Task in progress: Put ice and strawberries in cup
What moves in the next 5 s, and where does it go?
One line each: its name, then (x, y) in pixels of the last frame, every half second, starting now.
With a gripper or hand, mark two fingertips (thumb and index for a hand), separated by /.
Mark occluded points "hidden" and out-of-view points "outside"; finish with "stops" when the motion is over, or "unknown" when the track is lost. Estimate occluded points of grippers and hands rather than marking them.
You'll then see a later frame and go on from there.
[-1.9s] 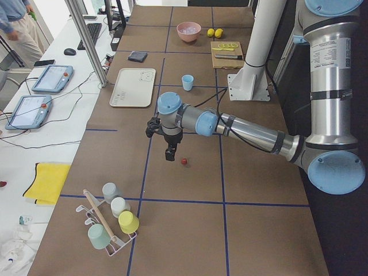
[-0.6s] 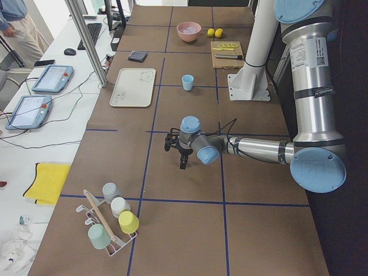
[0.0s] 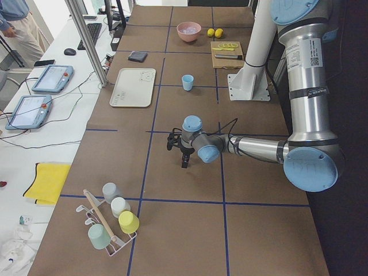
black robot gripper: (185, 168)/(185, 161) (184, 167)/(184, 163) (184, 162)/(184, 159) (184, 155)/(184, 151) (183, 144)/(184, 141) (182, 110)/(183, 108) (184, 98)/(184, 96) (185, 90)/(186, 88) (187, 82)/(187, 80) (187, 78)/(187, 76) (186, 80)/(186, 77)
bystander's hand: (14, 34)/(12, 37) (14, 34)/(12, 37) (14, 34)/(12, 37) (13, 34)/(11, 37) (13, 35)/(11, 37) (13, 35)/(10, 38) (12, 35)/(10, 38) (22, 34)/(20, 38) (33, 34)/(31, 37) (43, 30)/(41, 33) (49, 20)/(47, 23)

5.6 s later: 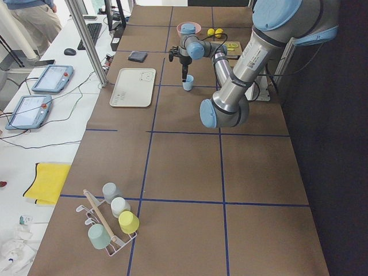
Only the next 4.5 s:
black robot gripper: (184, 82)/(185, 78) (177, 110)/(178, 104) (170, 137)/(171, 131) (163, 164)/(164, 157) (170, 180)/(170, 172) (177, 195)/(177, 186) (181, 203)/(181, 194) stops

